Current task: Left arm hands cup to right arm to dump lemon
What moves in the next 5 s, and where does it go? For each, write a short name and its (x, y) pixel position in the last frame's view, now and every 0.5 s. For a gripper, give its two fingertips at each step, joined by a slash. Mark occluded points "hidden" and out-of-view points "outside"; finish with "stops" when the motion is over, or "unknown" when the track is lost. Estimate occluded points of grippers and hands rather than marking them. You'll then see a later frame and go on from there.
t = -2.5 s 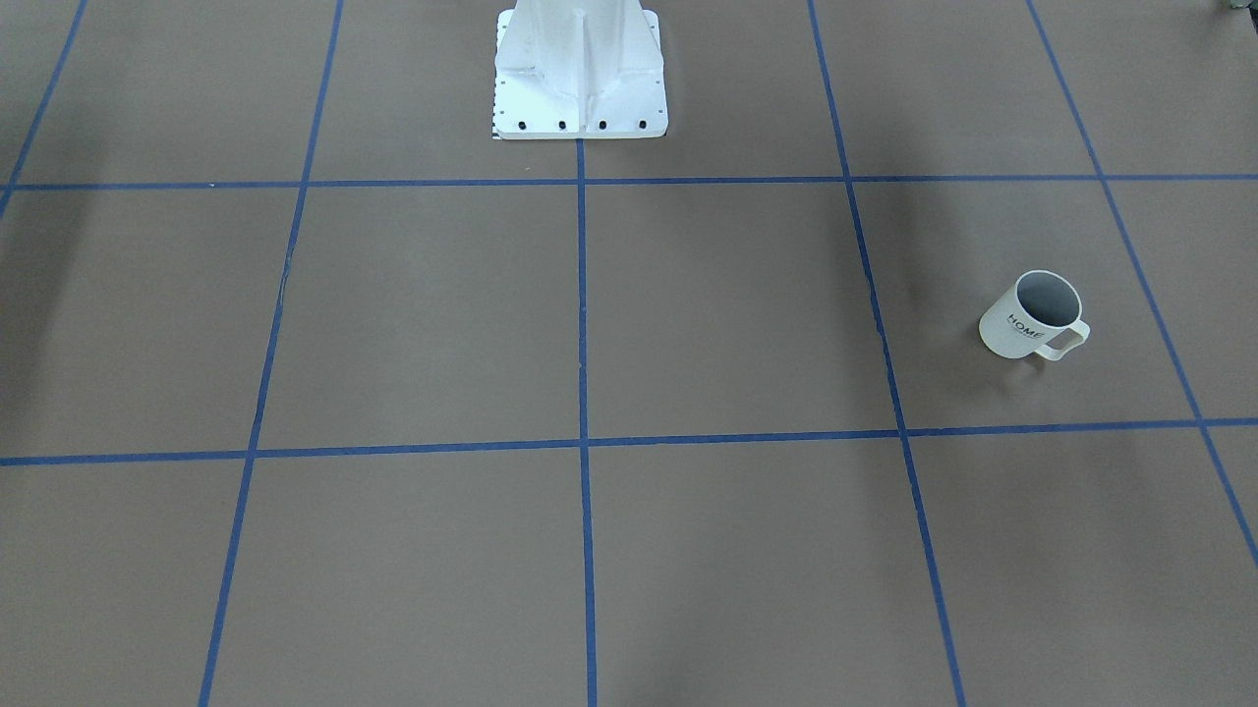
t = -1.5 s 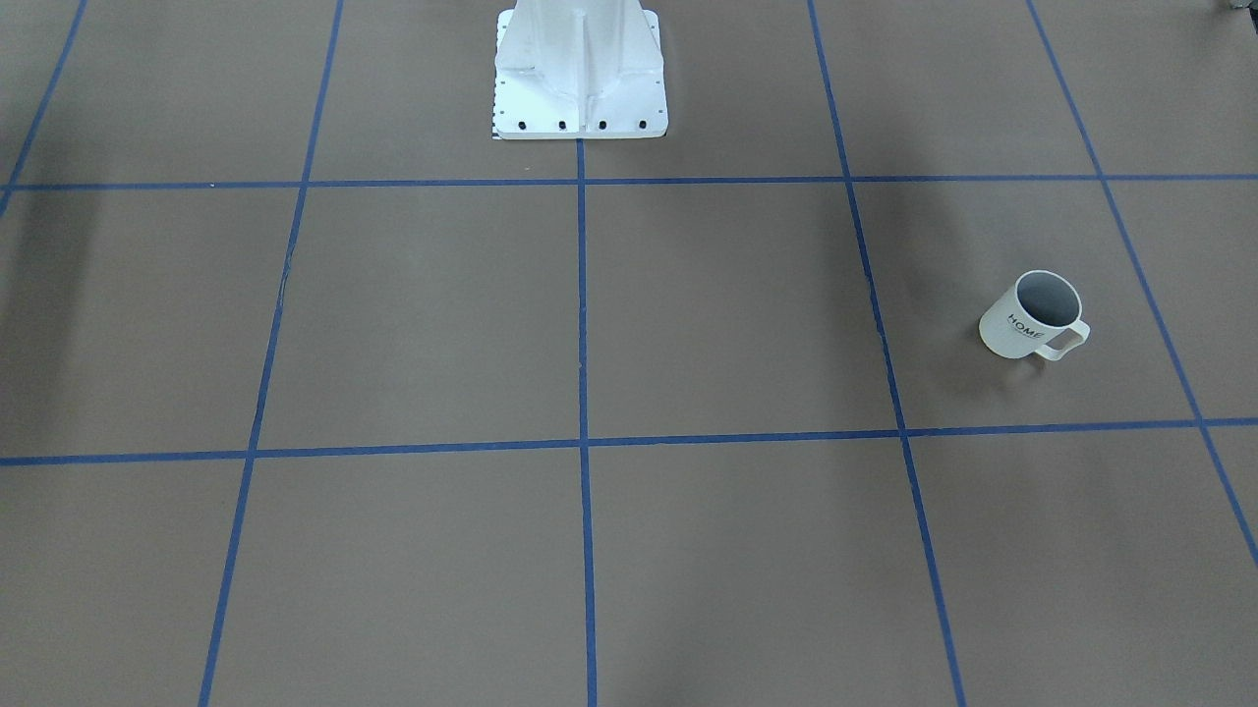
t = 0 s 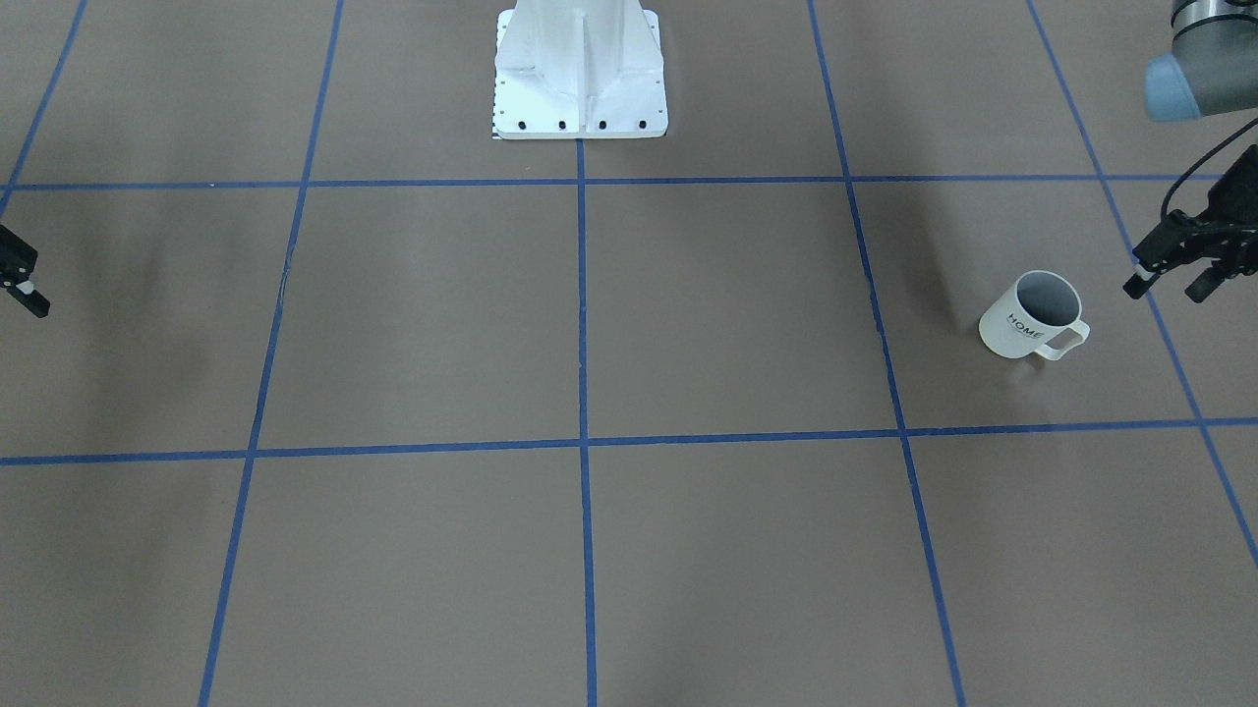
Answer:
white mug with HOME lettering: (1032, 316) (1032, 316) (1032, 316) (1017, 314) (960, 306) (910, 303) (873, 310) (744, 346) (676, 330) (653, 319) (639, 310)
yellow-green lemon slice: hidden hidden hidden hidden hidden hidden hidden (715, 357) (660, 338) (638, 326) (625, 316)
robot's left gripper: (1188, 300)/(1130, 296) (1121, 298)/(1066, 299) (1093, 306)/(1051, 308) (1058, 299)/(1055, 299) (1014, 275)/(1011, 275) (942, 300)/(938, 300) (879, 321)/(876, 321) (787, 342)/(783, 343) (716, 324)/(712, 325) (690, 309)/(687, 310) (679, 300)/(675, 301)
robot's right gripper: (43, 315)/outside (68, 317)/outside (69, 317)/outside (70, 317)/outside (102, 333)/(11, 382) (196, 381)/(109, 445) (435, 373)/(357, 435) (590, 308)/(524, 357) (634, 262)/(574, 310) stops

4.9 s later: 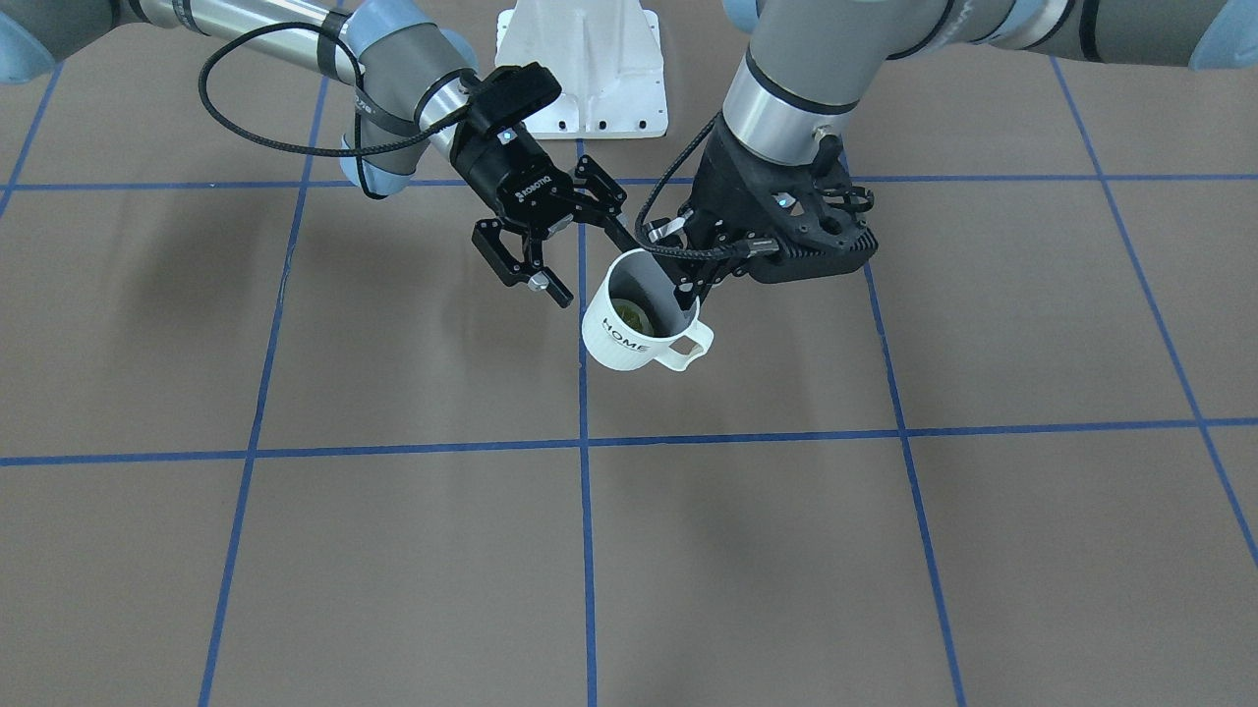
white mug with HOME lettering: (641, 312) (628, 297) (615, 282) (605, 270) (604, 265) (602, 260) (581, 273) (539, 324) (475, 369) (382, 376) (200, 346)
yellow-green lemon slice: (627, 318) (613, 303) (600, 288) (589, 276) (587, 271) (585, 267) (566, 283) (525, 332) (466, 365) (379, 368) (328, 365)
robot's left gripper: (681, 303)/(678, 303) (668, 290)/(665, 290) (660, 283)/(656, 283) (646, 265)/(643, 266) (640, 261)/(636, 261) (662, 247)/(617, 248) (777, 247)/(682, 243) (967, 282)/(865, 275) (1160, 308)/(1050, 292) outside/(1247, 288) outside
robot's right gripper: (633, 258)/(572, 303) (631, 261)/(570, 305) (627, 265)/(564, 309) (625, 267)/(562, 310) (625, 267)/(563, 310) (628, 264)/(569, 305) (615, 274)/(552, 316) (574, 330)/(504, 367) (515, 366)/(443, 398) (405, 367)/(323, 399) (207, 326)/(113, 358)

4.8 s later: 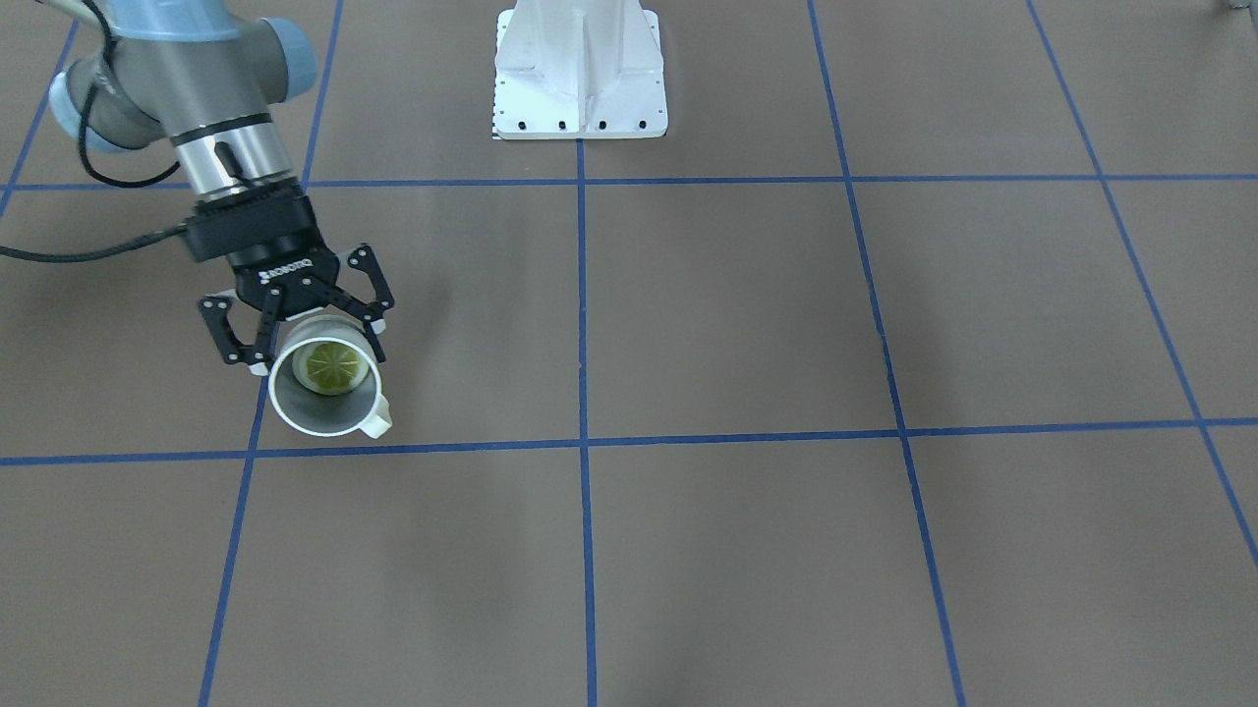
white mug with HOME lettering: (326, 375) (42, 310) hidden hidden hidden hidden hidden hidden hidden hidden hidden
robot's right gripper: (310, 351)/(222, 383) (83, 297)/outside outside outside outside outside outside outside outside outside outside

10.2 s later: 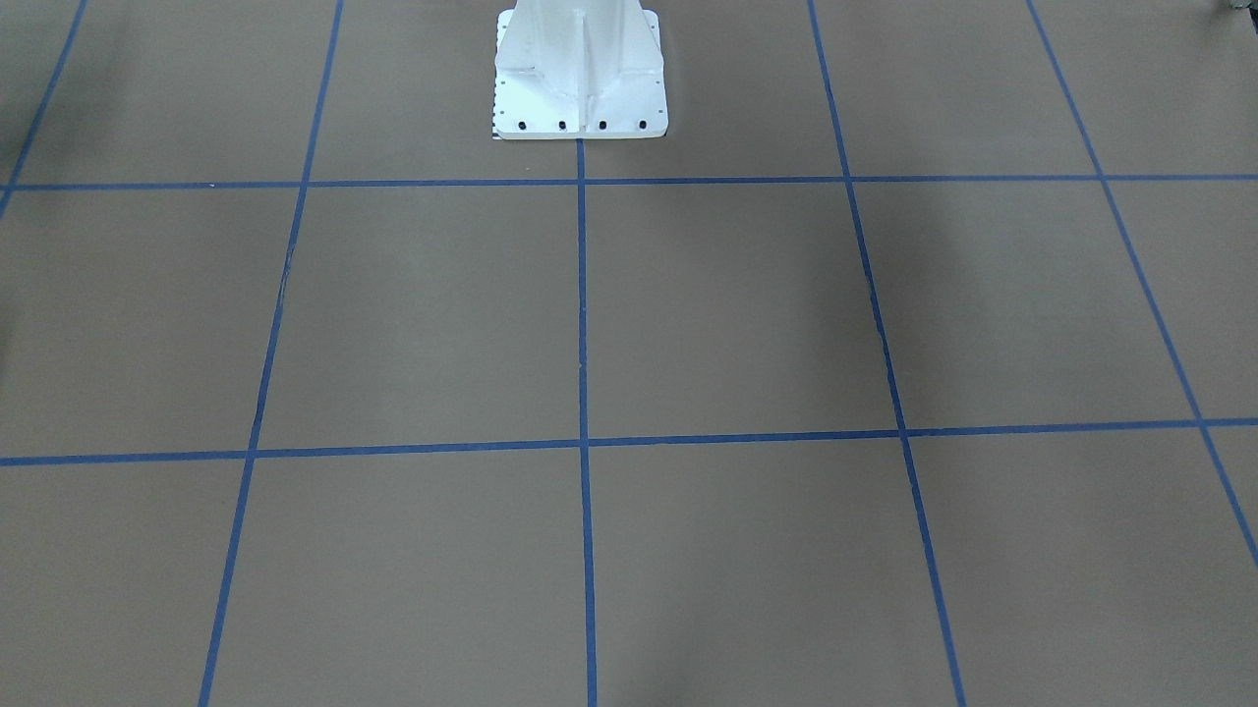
white mug with HOME lettering: hidden hidden hidden (131, 479) (350, 466) (474, 435) (518, 426) (563, 417) (593, 400) (597, 377) (603, 368)
robot's left gripper: outside outside outside outside outside/(1241, 337) (1094, 376)/(1017, 360) (925, 367)/(851, 361) (796, 367)/(720, 371) (720, 364)/(674, 368) (709, 363)/(670, 367) (685, 352)/(652, 356)
robot's right gripper: outside outside outside (201, 470)/(111, 513) (411, 461)/(328, 496) (516, 441)/(436, 467) (590, 435)/(513, 460) (622, 439)/(546, 462) (623, 413)/(549, 429) (626, 392)/(553, 404) (631, 384)/(559, 396)

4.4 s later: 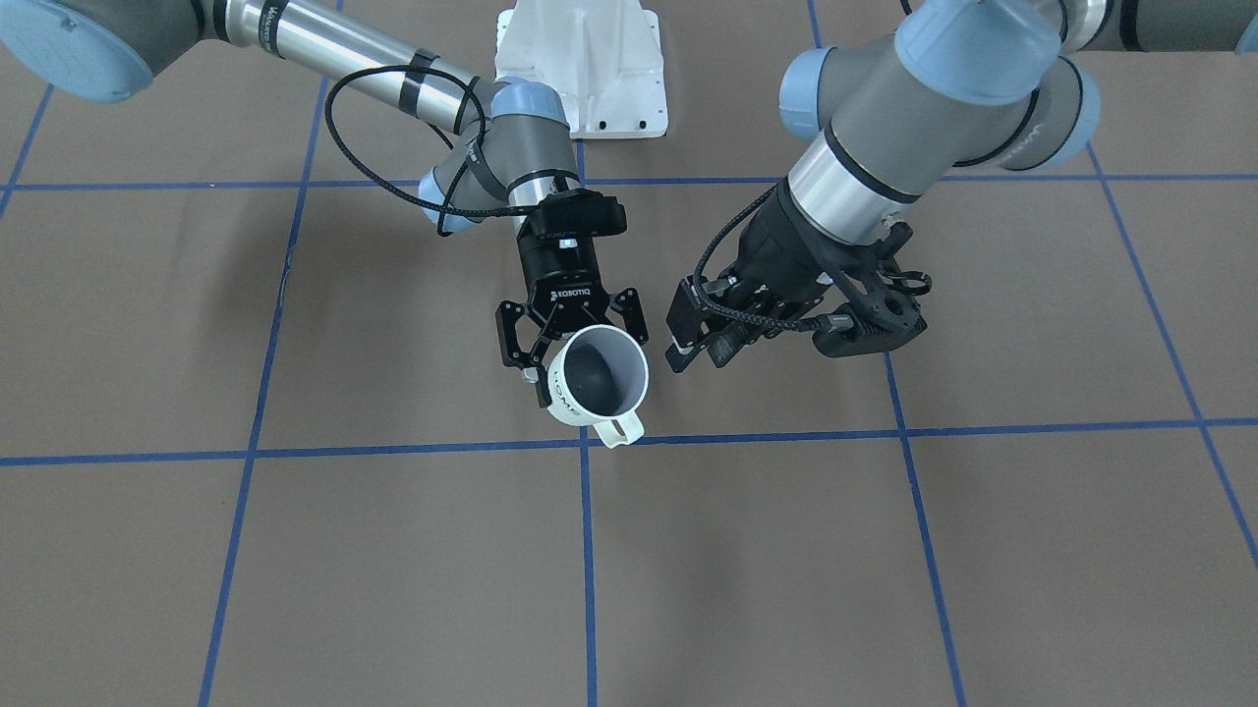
white mug with HOME lettering: (596, 379) (602, 371) (607, 363) (611, 355) (612, 352) (613, 349) (613, 349) (613, 348) (611, 354) (611, 362) (613, 367)
robot's left gripper: (710, 363)/(671, 368) (692, 355)/(657, 359) (678, 348)/(645, 352) (675, 349)/(646, 353) (674, 352)/(647, 355) (671, 353)/(648, 356) (671, 354)/(650, 356) (665, 355)/(657, 356) (662, 356)/(659, 357) stops
robot's right gripper: (625, 395)/(552, 408) (629, 386)/(557, 398) (633, 380)/(562, 392) (637, 373)/(567, 384) (639, 368)/(568, 379) (639, 367)/(569, 378) (638, 366)/(569, 377) (636, 366)/(570, 375) (628, 359)/(554, 369) (618, 340)/(546, 352) (610, 301)/(544, 313)

